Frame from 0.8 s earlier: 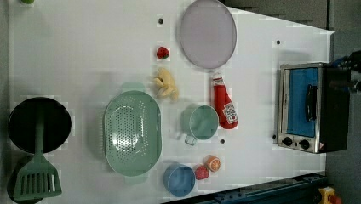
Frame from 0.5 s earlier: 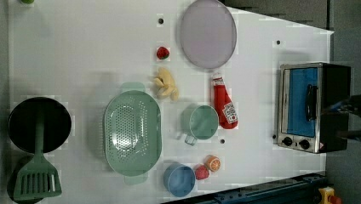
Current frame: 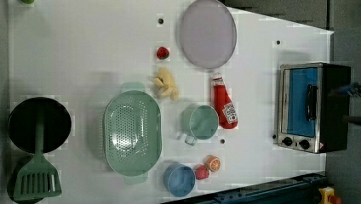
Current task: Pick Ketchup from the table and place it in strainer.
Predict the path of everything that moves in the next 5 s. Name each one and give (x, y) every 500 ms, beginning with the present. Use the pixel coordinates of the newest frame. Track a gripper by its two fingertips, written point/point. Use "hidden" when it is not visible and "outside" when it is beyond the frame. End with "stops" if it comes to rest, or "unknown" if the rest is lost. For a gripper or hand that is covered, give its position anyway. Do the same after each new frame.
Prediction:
red ketchup bottle: (225, 104) (225, 104) (225, 104) (225, 104) (225, 104) (225, 102) (227, 103) (255, 107) (257, 111) (217, 119) (176, 127)
robot gripper: (330, 93)/(344, 118) (288, 99)/(296, 111) (252, 105)/(256, 106) (236, 109)/(241, 110) (220, 113)/(225, 113) (218, 112)/(223, 112) (219, 113)/(223, 113) (244, 118)/(248, 118) (244, 124)/(249, 124) (203, 132)/(208, 132) (161, 141)/(166, 141)

